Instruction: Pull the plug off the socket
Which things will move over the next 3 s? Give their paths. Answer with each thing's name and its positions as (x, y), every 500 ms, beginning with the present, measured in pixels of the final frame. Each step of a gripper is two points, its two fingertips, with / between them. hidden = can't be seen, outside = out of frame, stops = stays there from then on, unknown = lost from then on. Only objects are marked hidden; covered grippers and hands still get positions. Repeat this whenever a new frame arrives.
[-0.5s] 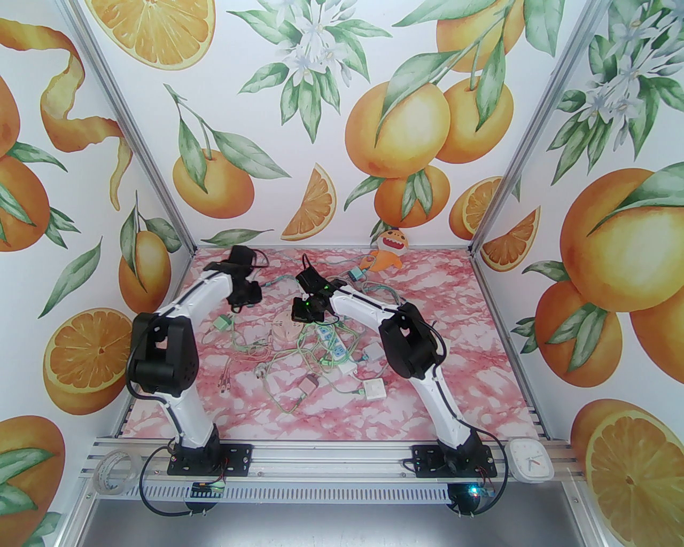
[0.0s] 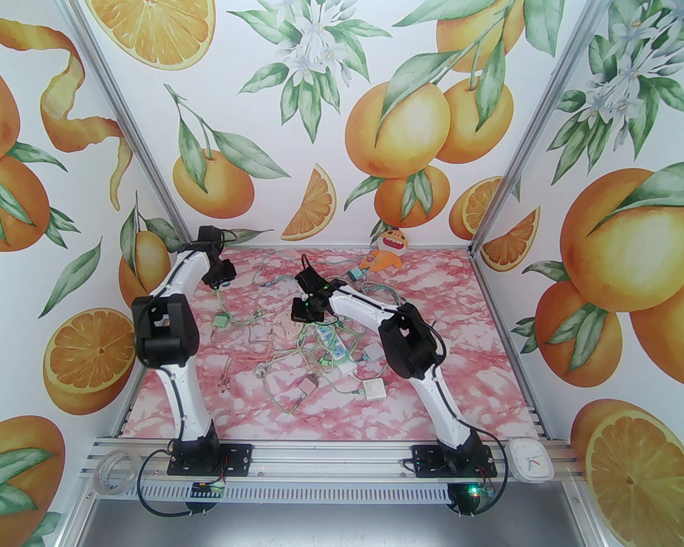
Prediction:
left gripper: (222, 286)/(228, 284) (226, 289)/(231, 285) (224, 288)/(227, 283) (199, 275)/(201, 275) (203, 290)/(212, 289) (221, 286)/(231, 286) (226, 286)/(236, 286)
right gripper: (300, 322)/(300, 319) (300, 322)/(300, 319) (303, 314)/(303, 312) (338, 280)/(340, 278) (419, 269)/(430, 269) (437, 295)/(448, 296) (438, 297)/(449, 298)

